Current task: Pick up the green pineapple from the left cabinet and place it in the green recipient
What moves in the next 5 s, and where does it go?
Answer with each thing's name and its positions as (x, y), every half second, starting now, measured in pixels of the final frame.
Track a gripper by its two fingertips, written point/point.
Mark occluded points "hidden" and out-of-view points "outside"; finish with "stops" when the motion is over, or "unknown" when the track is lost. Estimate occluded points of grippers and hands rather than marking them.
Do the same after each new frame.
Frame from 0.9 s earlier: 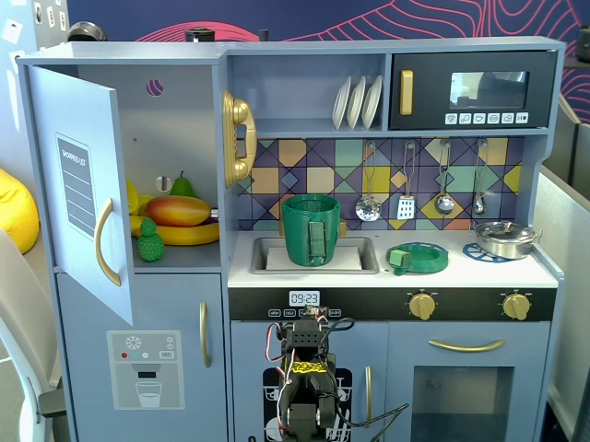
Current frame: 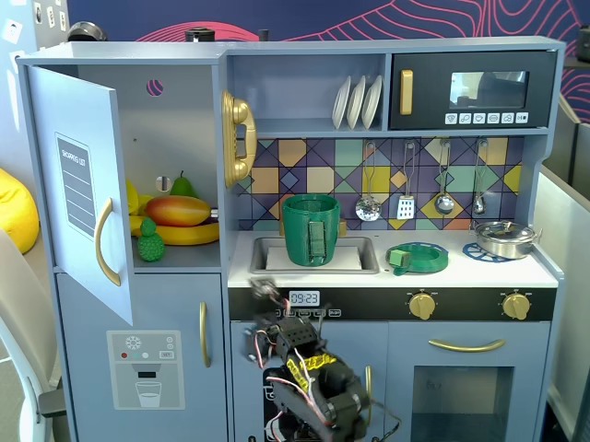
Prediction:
green toy pineapple: (150, 241) (150, 241) (150, 241) (150, 241) (150, 241) (150, 241) (150, 241) (163, 234) (185, 223) hidden hidden
gripper: (261, 352)/(261, 352) (185, 273)/(178, 276) (187, 254)/(158, 266) (178, 238)/(147, 250) (172, 231)/(140, 242) (167, 223)/(135, 233) (160, 229)/(128, 239) (156, 229)/(148, 233) (173, 212)/(166, 217) (263, 199)/(255, 202) (312, 173)/(303, 174)

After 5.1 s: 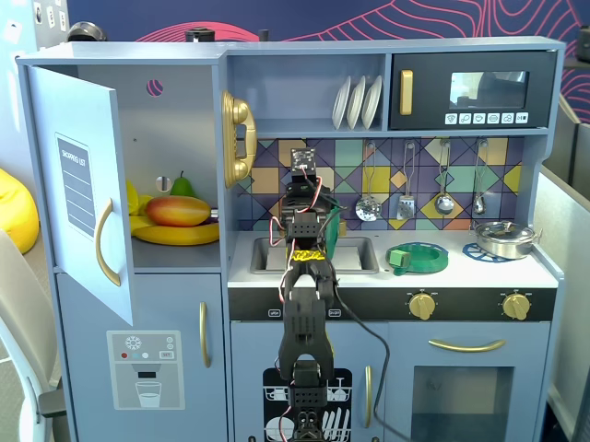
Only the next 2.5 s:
gripper: (314, 170)/(305, 171) (318, 168)/(283, 166) (317, 191)/(275, 189) (317, 262)/(276, 260) (320, 334)/(287, 332) (319, 403)/(292, 402)

